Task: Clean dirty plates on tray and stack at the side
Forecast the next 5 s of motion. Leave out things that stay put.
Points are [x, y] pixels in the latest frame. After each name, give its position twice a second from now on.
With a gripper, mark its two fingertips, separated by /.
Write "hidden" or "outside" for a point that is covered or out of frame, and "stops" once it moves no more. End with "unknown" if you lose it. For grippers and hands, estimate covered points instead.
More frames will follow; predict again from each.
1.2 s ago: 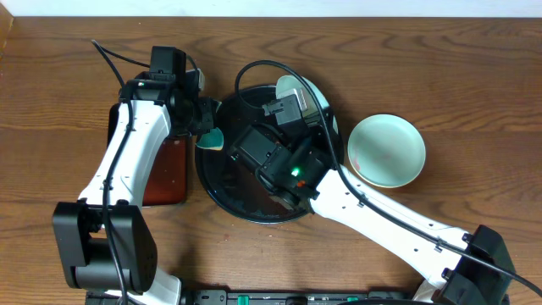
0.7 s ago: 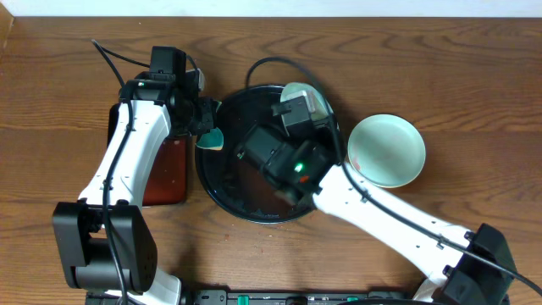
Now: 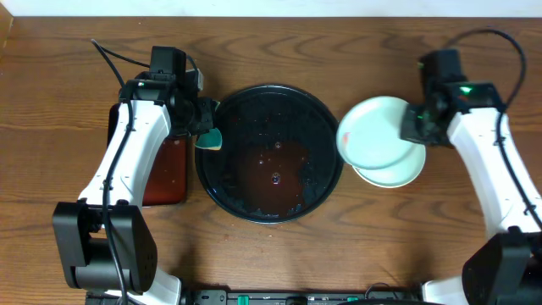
pale green plate: [377, 133] [386, 150] stops
green and yellow sponge: [210, 127] [184, 136] [140, 139] [154, 152] stops
robot's left gripper: [206, 123]/[208, 123] [175, 132]/[177, 132] [136, 134]/[139, 133] [134, 148]/[161, 142] [127, 120]/[159, 111] [129, 121]/[160, 112] [129, 121]/[161, 112] [129, 121]/[161, 112] [129, 121]/[161, 112] [129, 121]/[161, 112] [128, 109]/[166, 108]
robot's right gripper: [422, 137]/[422, 137] [408, 151]/[437, 162] [382, 126]/[424, 133] [366, 132]/[408, 135] [389, 95]/[440, 98] [428, 128]/[490, 128] [425, 126]/[483, 125] [396, 169]/[444, 165] [391, 175]/[436, 171] stops

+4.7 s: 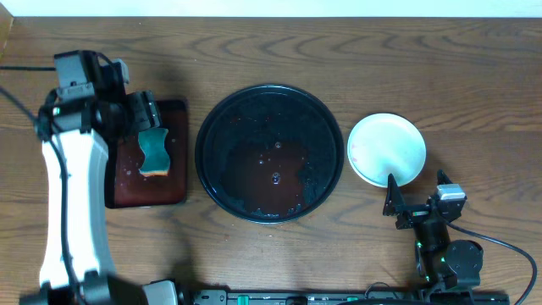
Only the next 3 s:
robot's left gripper: [124, 117]/[157, 109] [142, 136]/[180, 138] [161, 169]/[195, 173] [157, 171]/[192, 175] stops

